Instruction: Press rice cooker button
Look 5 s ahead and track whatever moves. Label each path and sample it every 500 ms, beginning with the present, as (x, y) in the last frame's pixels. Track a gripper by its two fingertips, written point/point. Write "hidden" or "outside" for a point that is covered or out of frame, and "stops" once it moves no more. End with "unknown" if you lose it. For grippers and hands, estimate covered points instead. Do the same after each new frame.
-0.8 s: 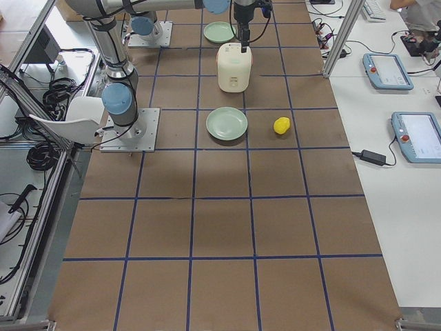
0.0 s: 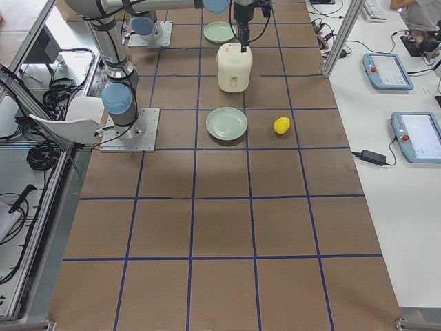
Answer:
black robot gripper: (243, 52)/(245, 52) (240, 54)/(242, 54) (237, 56)/(239, 56) (234, 54)/(236, 54) (232, 48)/(233, 48) (232, 48)/(233, 48) (233, 52)/(234, 52) (233, 56)/(234, 56) (234, 59)/(235, 59) stops

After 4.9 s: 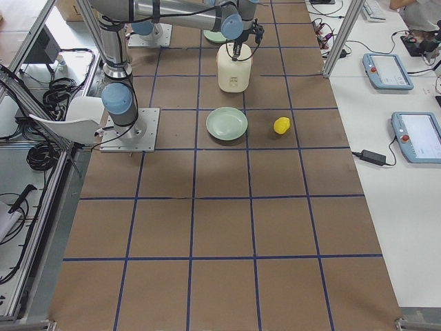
cream rice cooker: (234, 67) (235, 67) (235, 66) (235, 62) (234, 59) stops
black robot gripper: (234, 60)/(235, 60) (234, 60)/(236, 60) (236, 59)/(237, 59) (238, 55)/(240, 55) (240, 52)/(242, 52) (242, 50)/(244, 50) (244, 50)/(246, 50) (245, 50)/(247, 50) (245, 50)/(247, 50) (243, 50)/(244, 50) (240, 51)/(242, 51)

